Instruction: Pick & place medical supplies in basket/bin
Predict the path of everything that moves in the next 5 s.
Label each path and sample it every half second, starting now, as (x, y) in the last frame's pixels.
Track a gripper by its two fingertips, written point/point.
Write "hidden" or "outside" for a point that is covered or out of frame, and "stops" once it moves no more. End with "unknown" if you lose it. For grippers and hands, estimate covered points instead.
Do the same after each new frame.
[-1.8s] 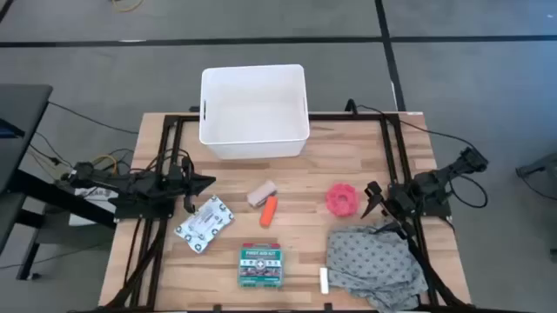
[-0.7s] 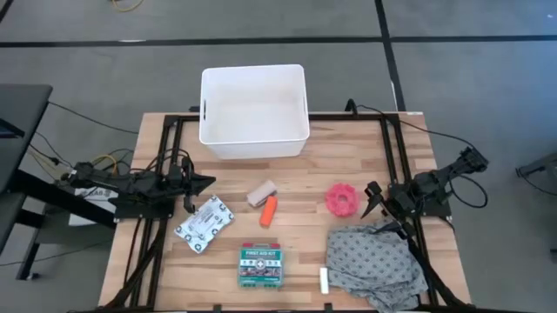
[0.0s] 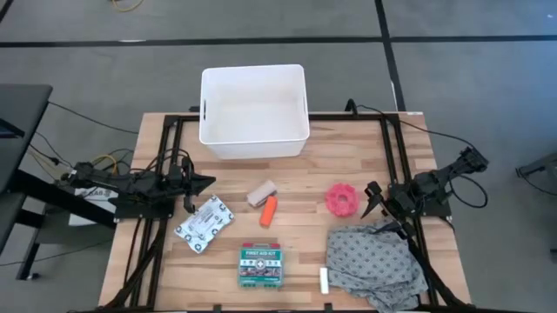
robot's left gripper: (216, 179)/(216, 179) (216, 179)/(216, 179) (216, 177)/(216, 177) (211, 164)/(211, 165) (199, 146)/(201, 152) (216, 150)/(219, 157) (242, 194)/(243, 200) (261, 227)/(260, 234) (266, 240)/(264, 247) (262, 235)/(262, 242) (262, 236)/(261, 243)
robot's right gripper: (373, 233)/(362, 218) (373, 233)/(362, 218) (373, 233)/(362, 218) (373, 233)/(362, 218) (373, 233)/(362, 218) (373, 233)/(362, 218) (375, 232)/(365, 216) (374, 231)/(366, 216) (374, 231)/(366, 215) (373, 230)/(365, 215) (379, 226)/(372, 210)

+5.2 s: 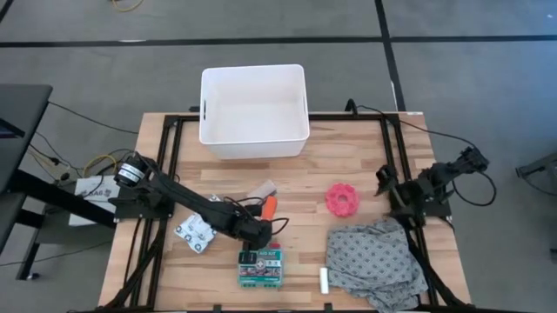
teal first aid kit: (260, 265) (260, 265) (260, 268) (270, 251) (286, 155) (273, 112) (268, 111) (273, 127) (271, 132) stops
robot's left gripper: (262, 237)/(262, 243) (262, 239)/(261, 245) (261, 243)/(260, 248) (272, 232)/(272, 232) (277, 138)/(277, 138) (255, 79)/(255, 79) (266, 108)/(266, 108) (264, 111)/(265, 114) (262, 100)/(265, 106) (306, 121)/(308, 129) (324, 184)/(323, 190)
robot's right gripper: (383, 212)/(373, 195) (363, 200)/(357, 184) (343, 210)/(339, 193) (340, 211)/(336, 193) (340, 211)/(336, 193) (339, 212)/(336, 194) (339, 212)/(336, 194) (338, 213)/(335, 196) (337, 214)/(334, 197) (337, 214)/(334, 196) (346, 212)/(342, 196)

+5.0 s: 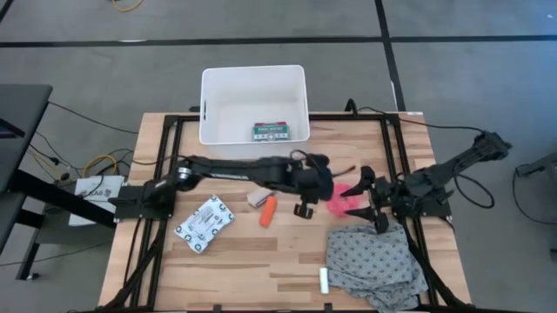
round pink pill organizer: (342, 200) (342, 200) (342, 200) (342, 200) (342, 200) (340, 200) (323, 210) (321, 209) (320, 205) (318, 200) hidden
robot's left gripper: (324, 184)/(323, 190) (332, 200)/(327, 211) (340, 201)/(333, 212) (328, 197)/(323, 207) (343, 205)/(336, 215) (332, 205)/(327, 215) (314, 217)/(308, 227) (322, 214)/(317, 225) (319, 207)/(313, 220) (318, 203)/(312, 216) (320, 196)/(314, 210)
robot's right gripper: (346, 212)/(342, 196) (355, 213)/(350, 198) (353, 199)/(351, 184) (358, 194)/(357, 179) (363, 193)/(361, 178) stops

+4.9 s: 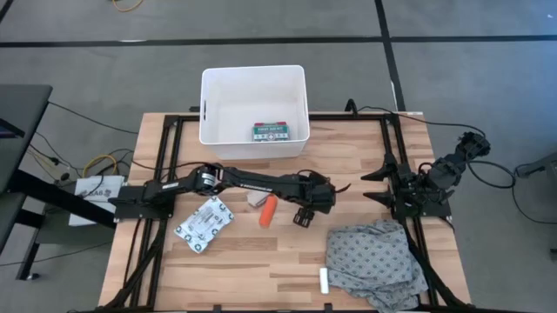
round pink pill organizer: hidden hidden (315, 188) (315, 188) (314, 187) (314, 183) (313, 164) (292, 124) (273, 96) (268, 111) (268, 111)
robot's left gripper: (319, 196)/(314, 210) (319, 191)/(314, 205) (317, 190)/(312, 204) (317, 186)/(313, 200) (316, 184)/(312, 197) (317, 187)/(313, 197) (319, 169)/(314, 180) (280, 101)/(285, 114) (272, 107)/(278, 116) (271, 111)/(277, 123) (266, 102)/(272, 117)

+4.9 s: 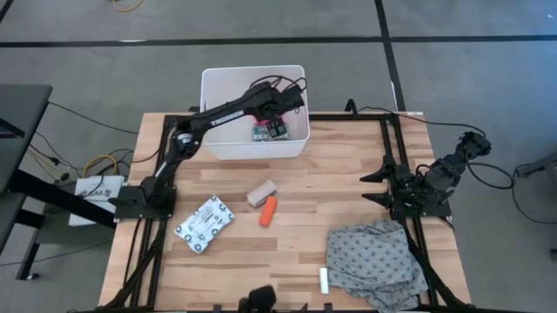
small white gauze roll: (324, 280) (324, 280) (324, 280) (324, 280) (324, 280) (324, 280) (324, 280) (324, 280) (322, 281) (319, 272) (300, 214)
robot's left gripper: (268, 103)/(273, 117) (251, 110)/(258, 127) (245, 127)/(252, 146) (247, 140)/(252, 161) (247, 140)/(252, 161) (247, 141)/(252, 161) (247, 140)/(252, 161) (246, 141)/(253, 161) (248, 149)/(253, 169) (248, 153)/(252, 173) (247, 159)/(252, 179)
robot's right gripper: (362, 195)/(360, 180) (362, 197)/(359, 182) (344, 232)/(337, 215) (312, 251)/(305, 234) (283, 260)/(279, 242) (277, 266)/(275, 251) (320, 273)/(324, 263) (317, 279)/(325, 273) (318, 281)/(325, 276) (314, 270)/(315, 269) (286, 209)/(286, 209)

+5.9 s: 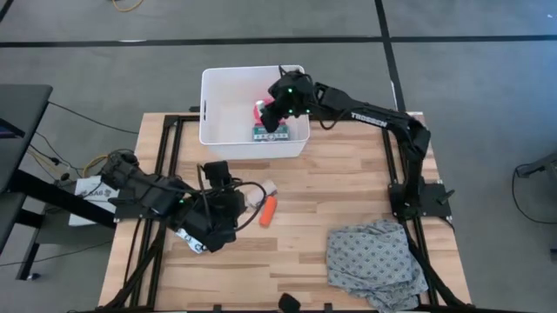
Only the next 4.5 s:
orange bandage roll: (268, 211) (268, 211) (268, 211) (268, 211) (268, 211) (268, 211) (268, 211) (274, 209) (277, 192) (265, 135)
robot's left gripper: (244, 184)/(246, 205) (241, 190)/(246, 211) (240, 190)/(246, 211) (235, 200)/(241, 221) (224, 214)/(235, 229) (255, 211)/(265, 223) (262, 201)/(272, 211) (269, 208)/(277, 217) (273, 186)/(275, 189) (247, 115)/(250, 117)
robot's right gripper: (261, 110)/(263, 107) (262, 114)/(266, 108) (265, 104)/(273, 95) (271, 124)/(276, 110) (292, 197)/(294, 181) (290, 200)/(292, 184) (293, 189)/(296, 173) (292, 186)/(296, 171) (297, 185)/(299, 170) (323, 164)/(328, 147)

